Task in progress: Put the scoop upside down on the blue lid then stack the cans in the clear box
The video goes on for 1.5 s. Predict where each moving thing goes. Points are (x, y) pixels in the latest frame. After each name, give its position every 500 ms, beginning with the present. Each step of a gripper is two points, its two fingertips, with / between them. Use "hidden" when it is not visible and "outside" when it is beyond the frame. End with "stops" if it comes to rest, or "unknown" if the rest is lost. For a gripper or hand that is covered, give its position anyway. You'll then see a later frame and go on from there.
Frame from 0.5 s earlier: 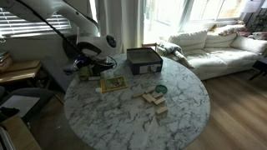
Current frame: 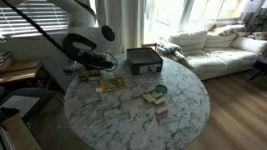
gripper: (92, 62)/(78, 62) (93, 56)/(77, 52) (92, 55)/(77, 50) (80, 51)/(65, 46)

